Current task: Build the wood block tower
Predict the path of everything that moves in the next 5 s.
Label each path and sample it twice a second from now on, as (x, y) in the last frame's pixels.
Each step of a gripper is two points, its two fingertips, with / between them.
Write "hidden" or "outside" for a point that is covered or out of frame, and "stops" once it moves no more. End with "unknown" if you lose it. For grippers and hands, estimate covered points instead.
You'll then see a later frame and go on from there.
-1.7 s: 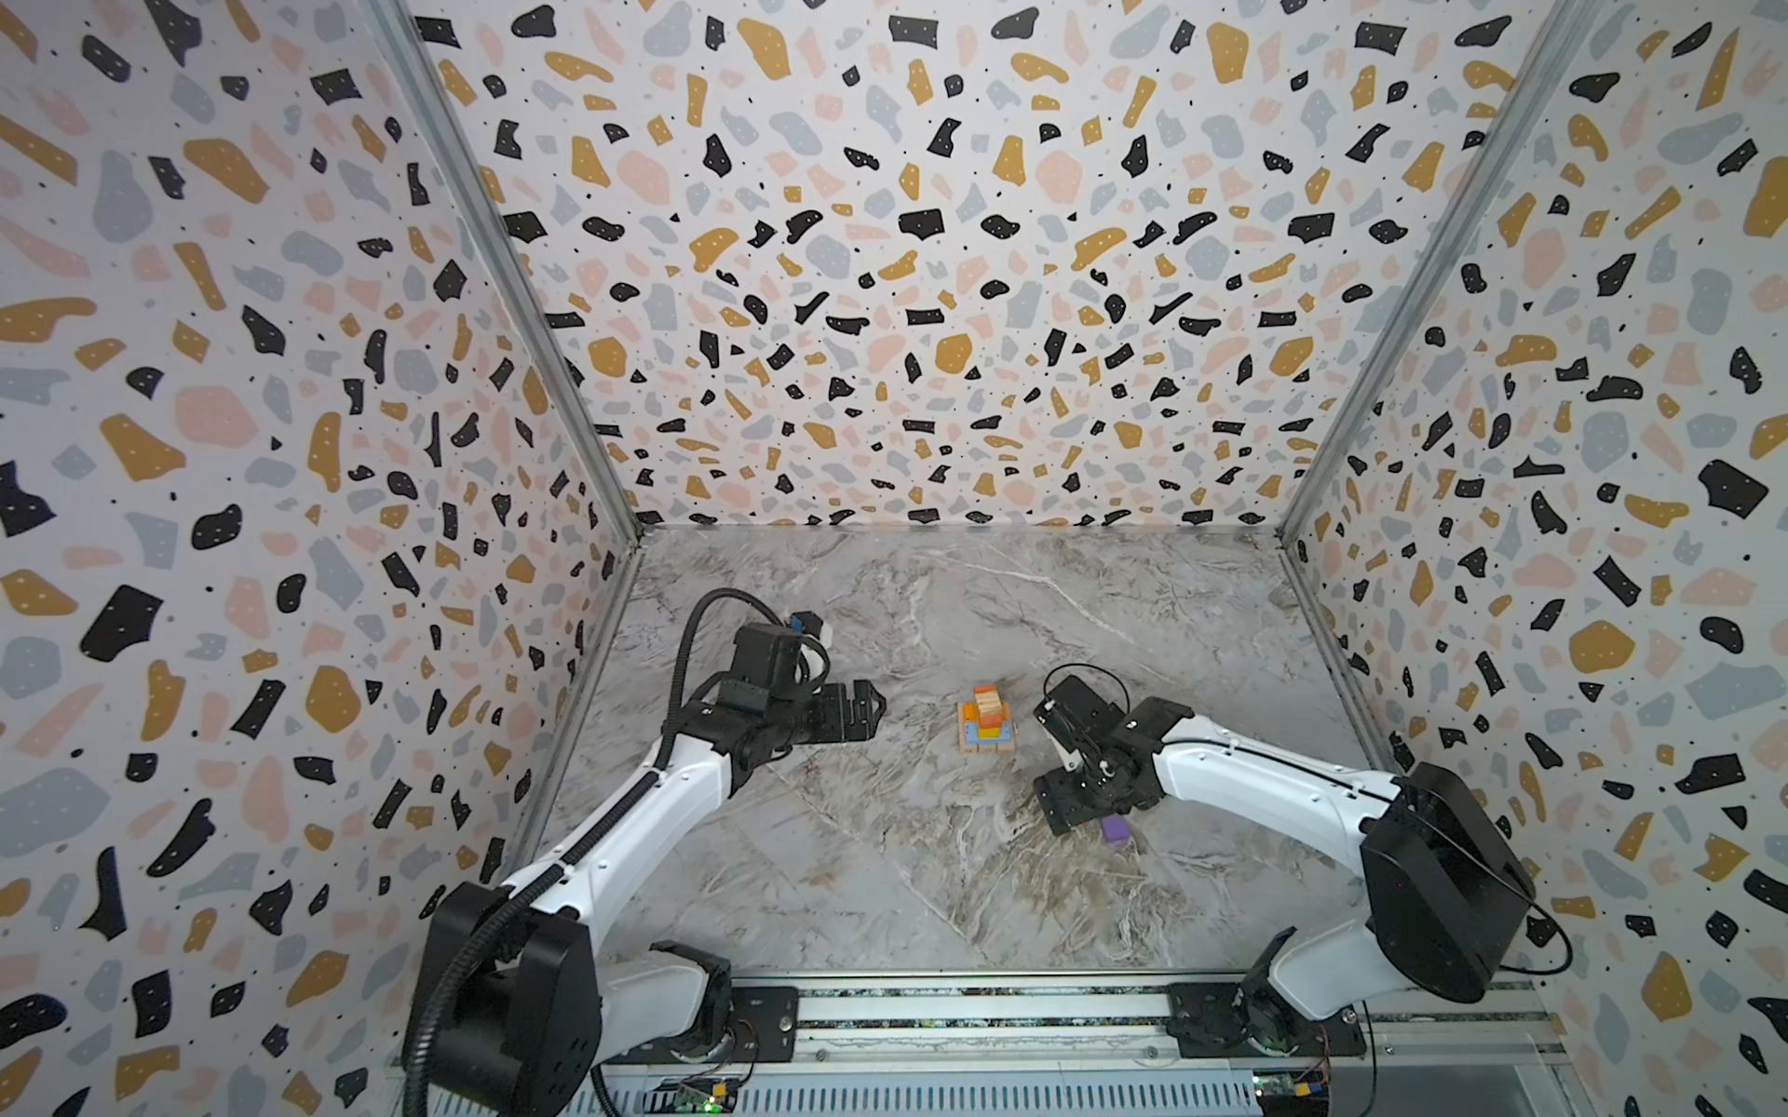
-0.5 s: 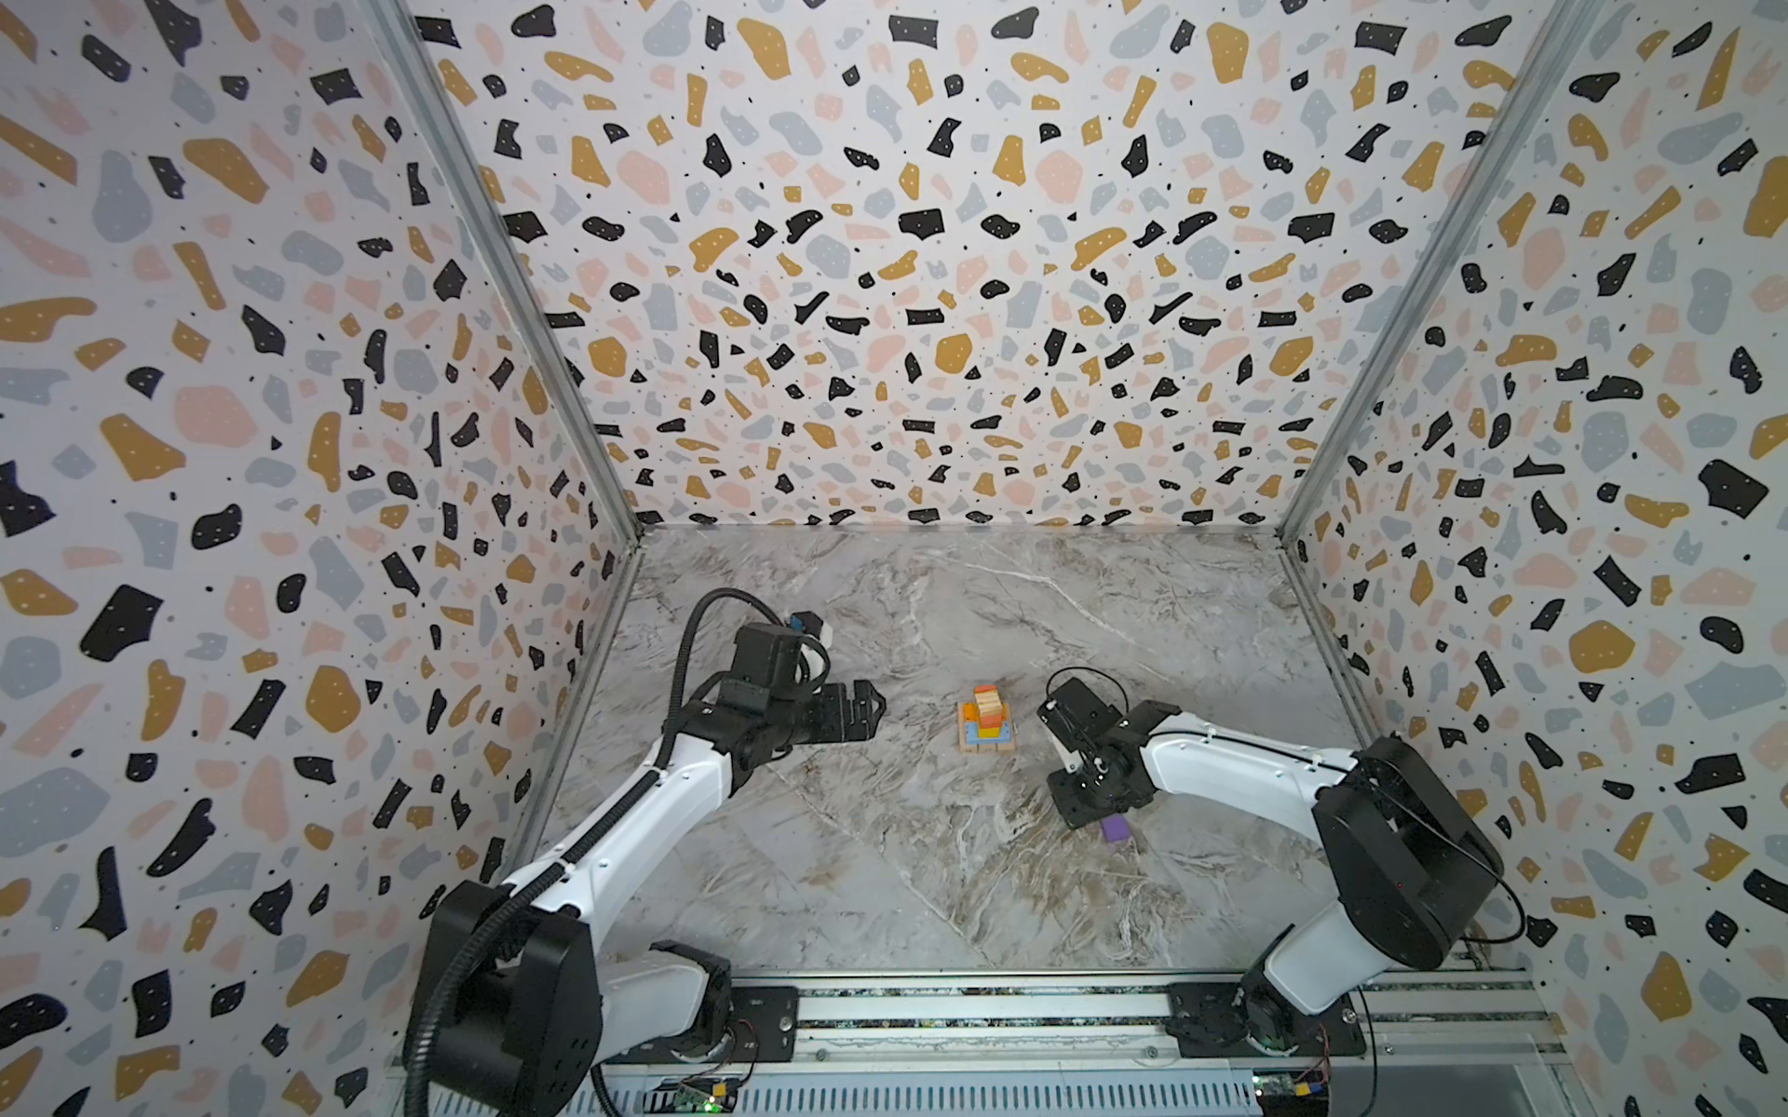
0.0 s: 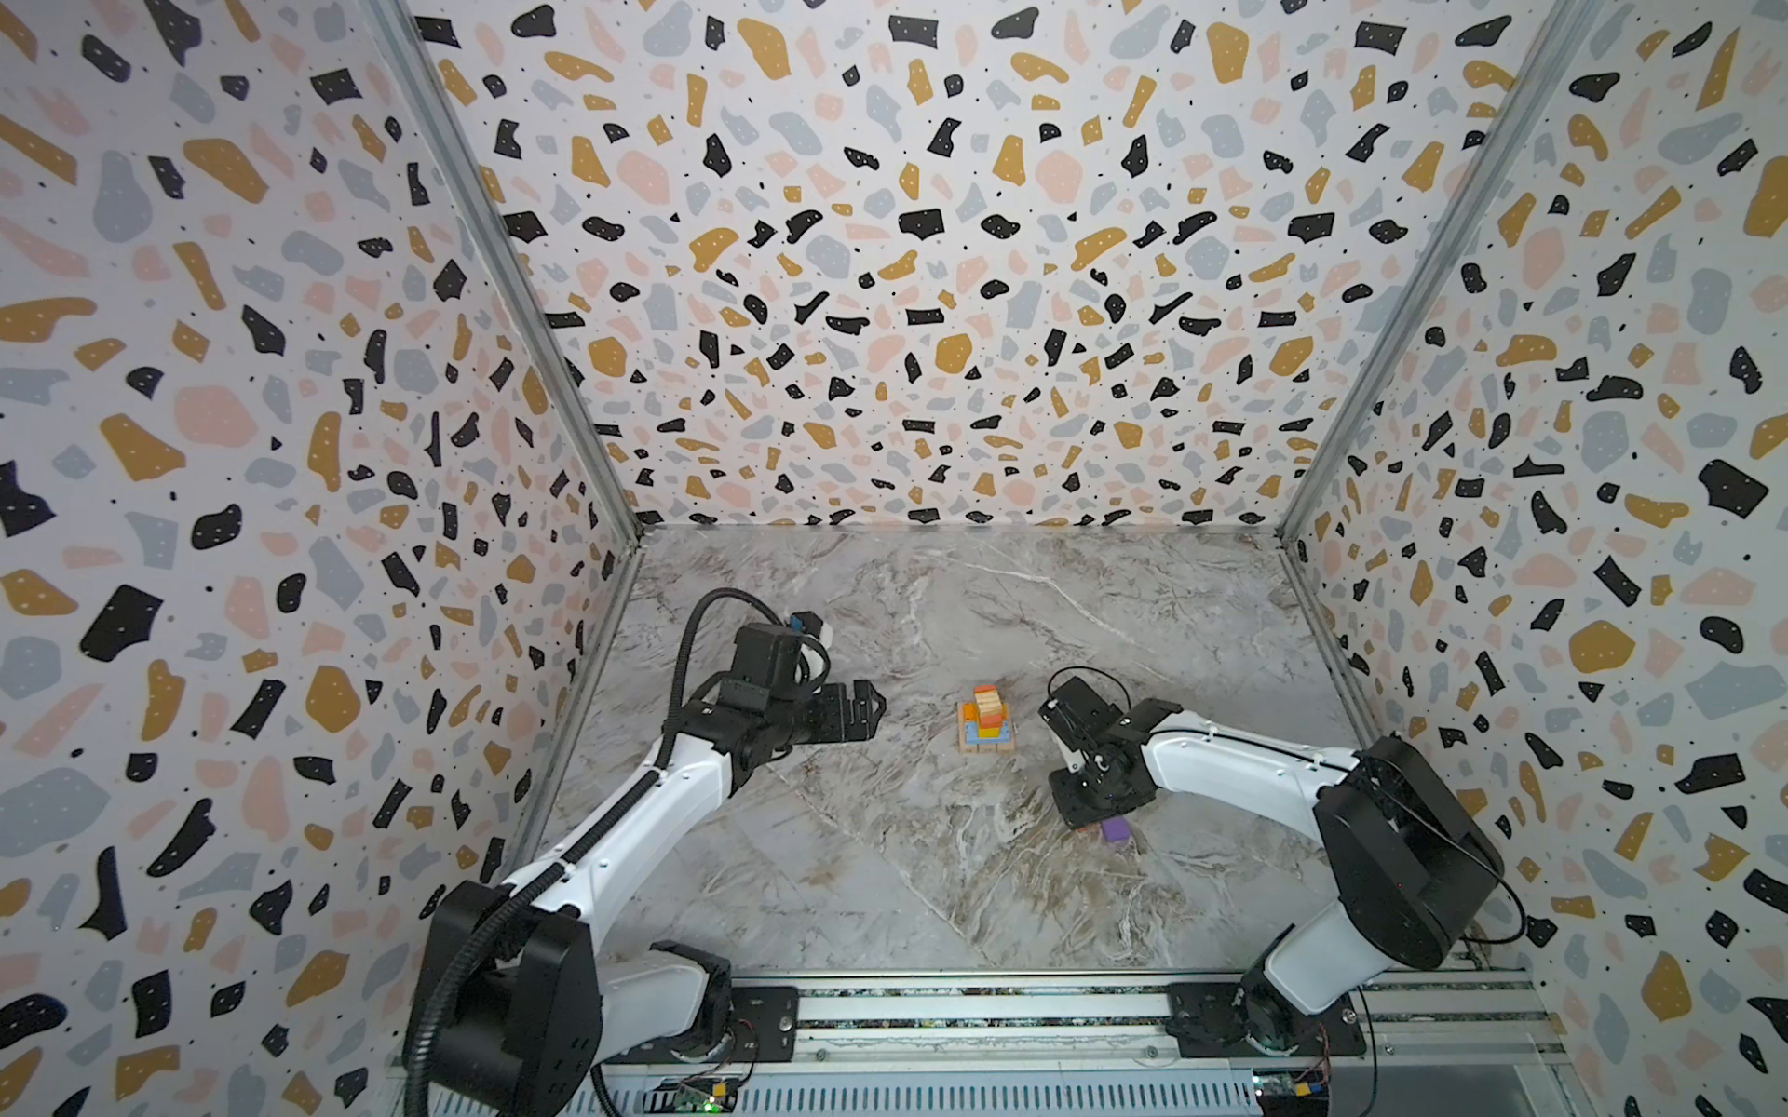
robot's right gripper: (1065, 814)/(1093, 806) (1066, 821)/(1097, 813) (1071, 819)/(1096, 812) (1070, 800)/(1091, 795) (1050, 748)/(1072, 744) (1021, 717)/(1042, 714) (994, 703)/(1015, 699) (980, 703)/(1003, 698) stops

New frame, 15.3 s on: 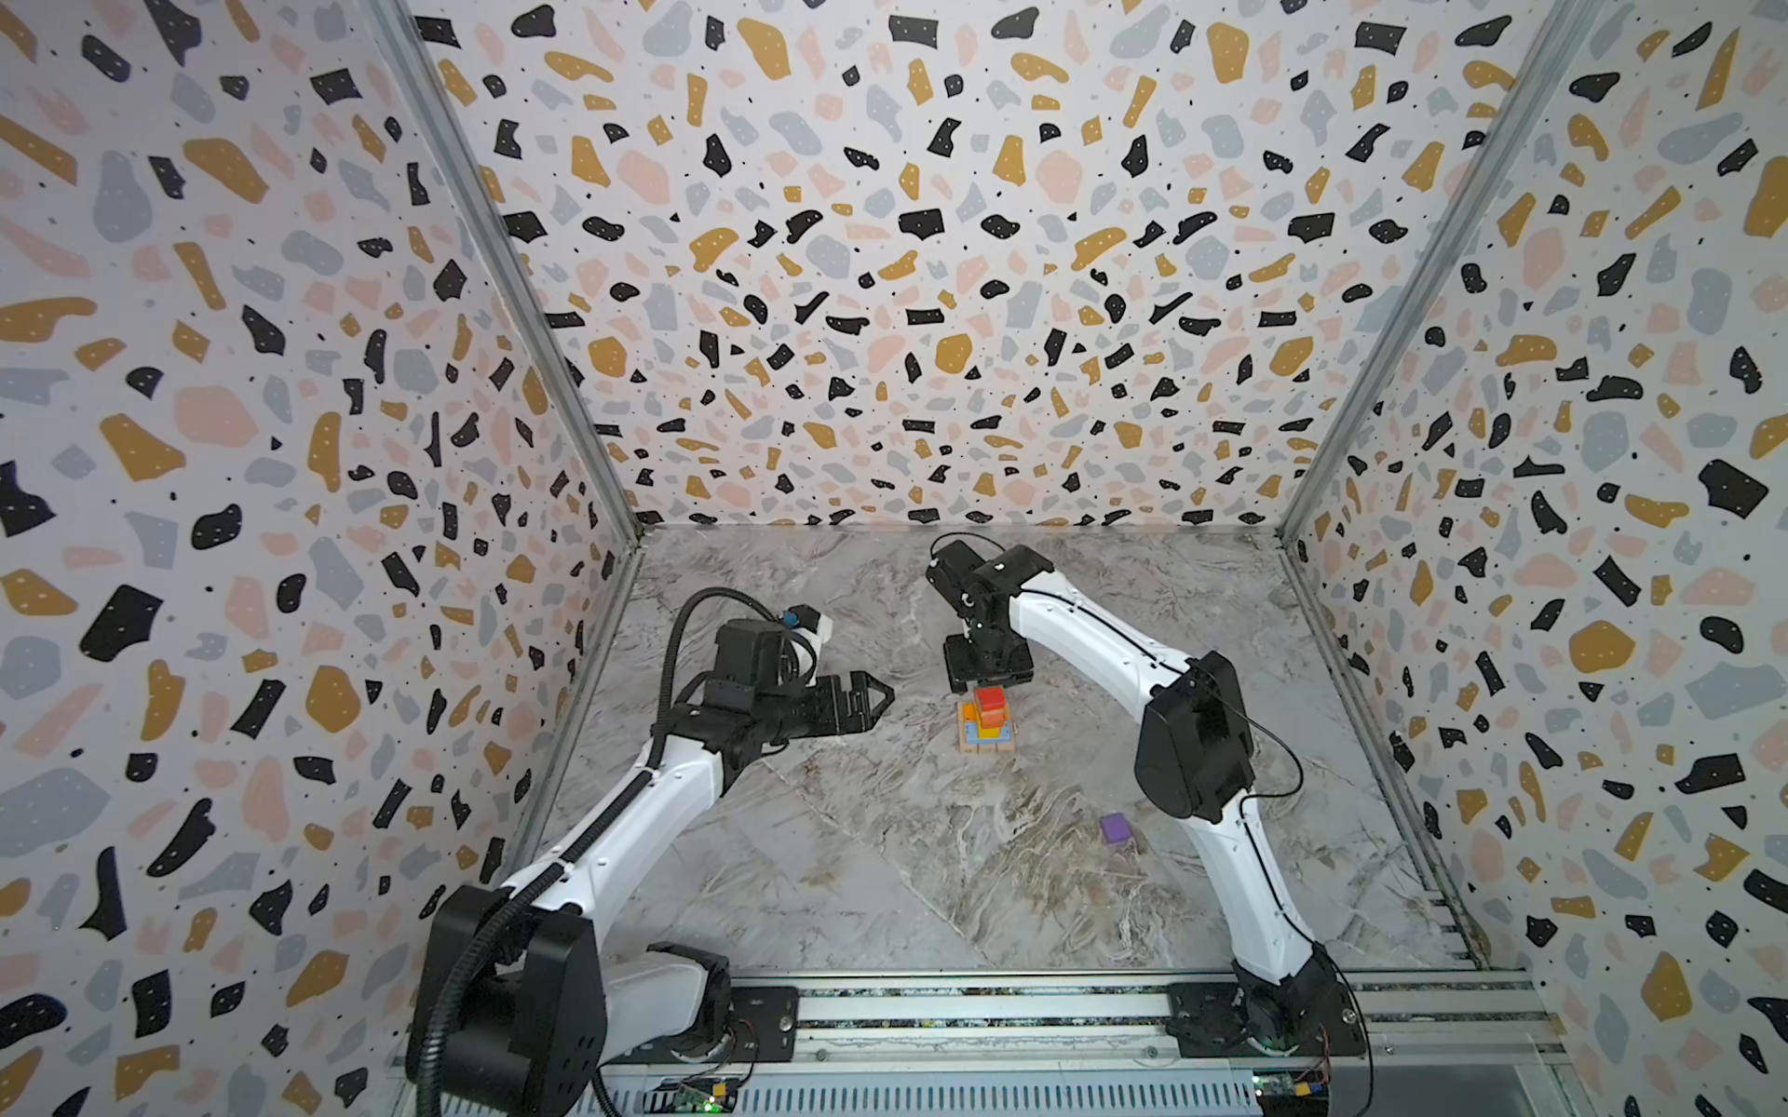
robot's right gripper: (959, 691)/(1001, 685) (966, 667)/(1021, 658) (1034, 705)/(1091, 693) (1099, 809)/(1148, 799) (1106, 829)/(1143, 825) (1098, 822)/(1133, 818) (1101, 829)/(1131, 826) (1102, 830)/(1128, 828) (1106, 822)/(1128, 820) (1090, 759)/(1112, 757) (1033, 705)/(1055, 701)

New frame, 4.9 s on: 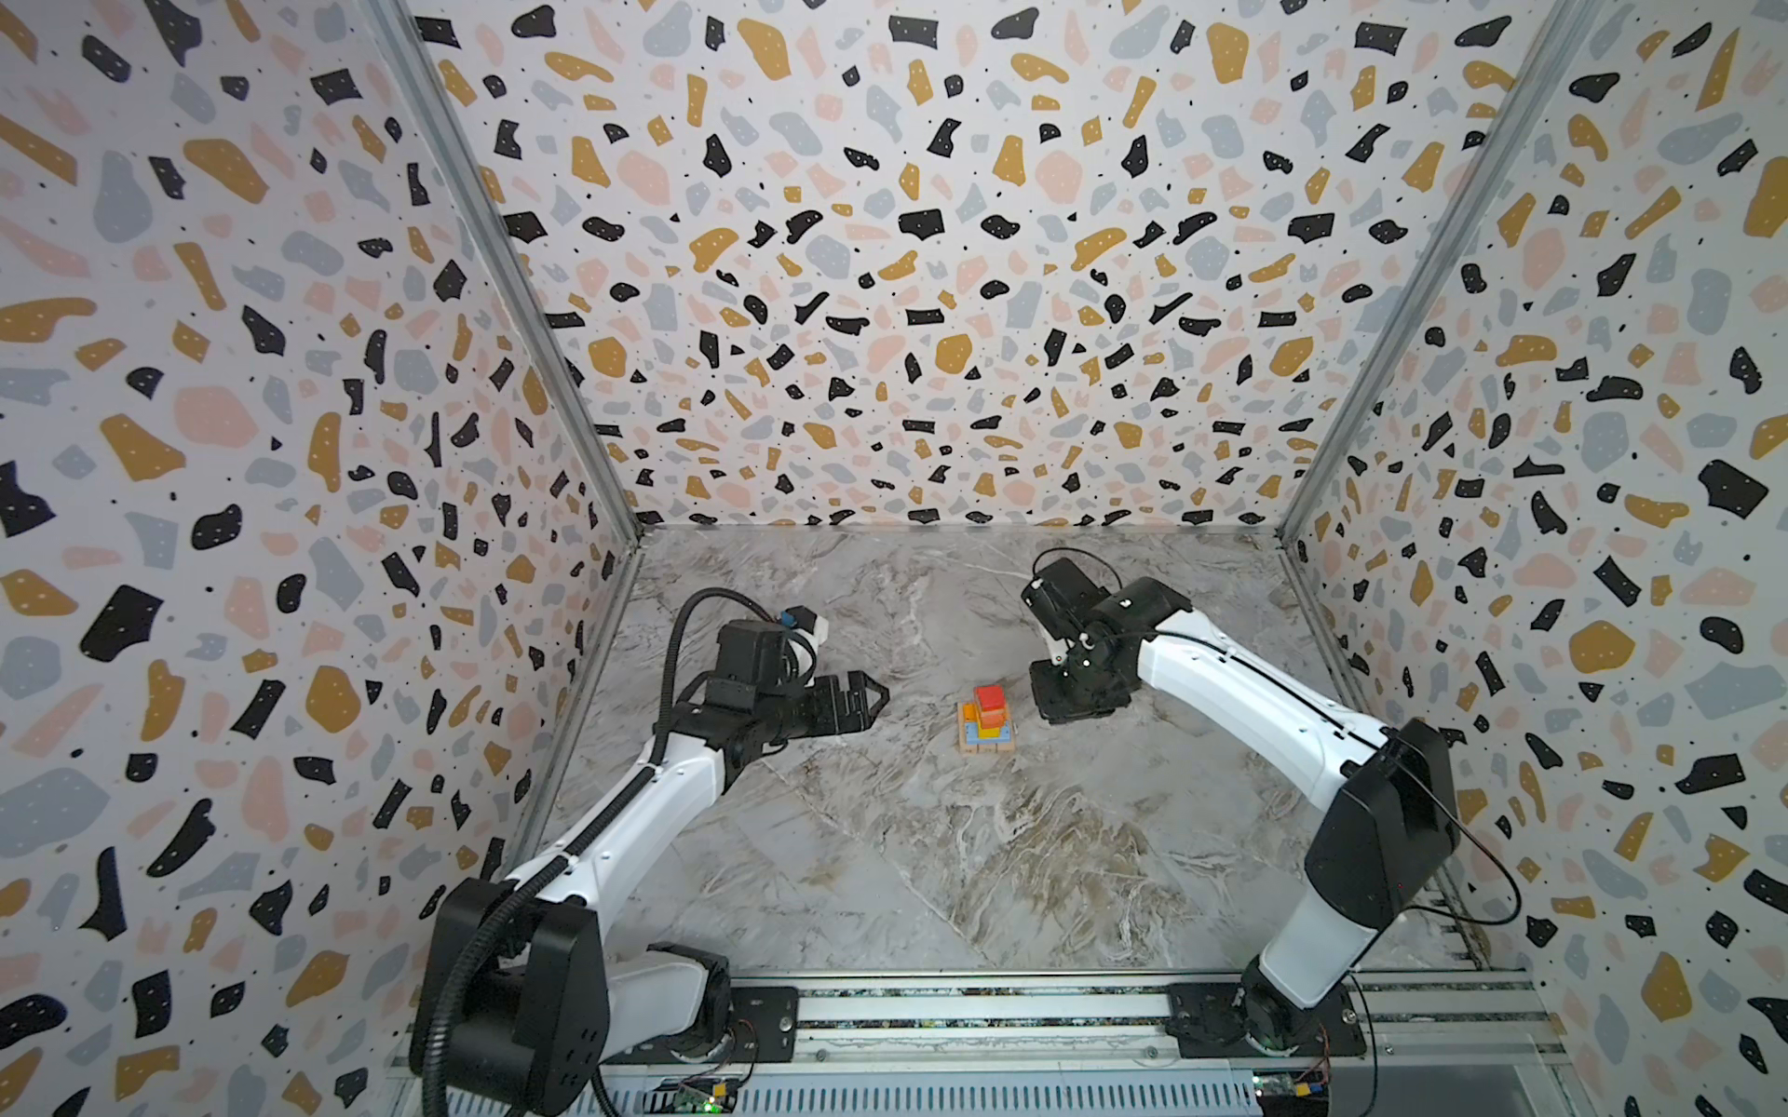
robot's right gripper: (1048, 714)/(1070, 710) (998, 687)/(1020, 682) (991, 697)/(1012, 692) (987, 691)/(1008, 686) stops

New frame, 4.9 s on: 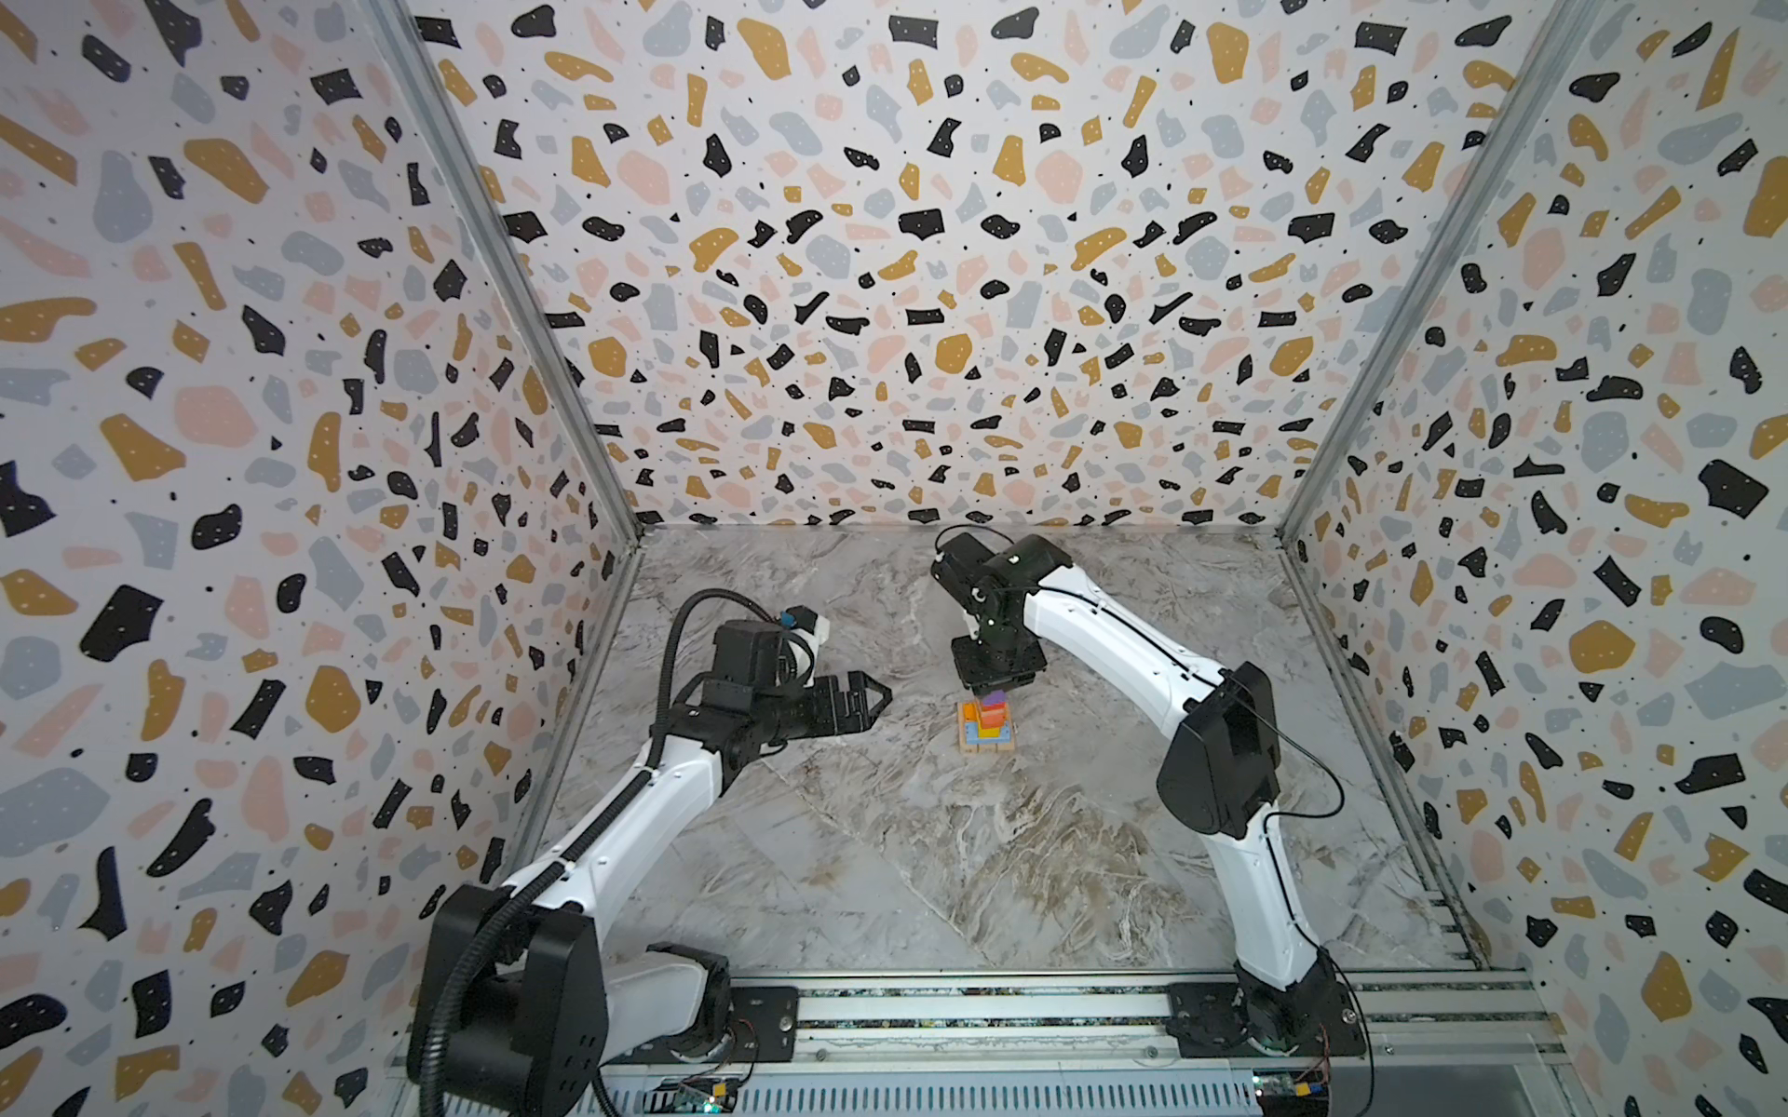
robot's left gripper: (833, 697)/(888, 693) (833, 696)/(888, 693) (833, 697)/(888, 693) (830, 699)/(885, 692) (842, 709)/(897, 695) (865, 711)/(918, 698) (889, 703)/(940, 689) (902, 705)/(951, 690) (909, 702)/(956, 687) stops
robot's right gripper: (977, 694)/(999, 689) (977, 696)/(1000, 690) (974, 696)/(1004, 689) (974, 669)/(1026, 657) (1041, 682)/(1102, 678) (1040, 713)/(1101, 711) (1031, 713)/(1088, 713) (1025, 726)/(1079, 728) (1020, 732)/(1073, 735) (1014, 726)/(1067, 728) (1010, 724)/(1063, 725)

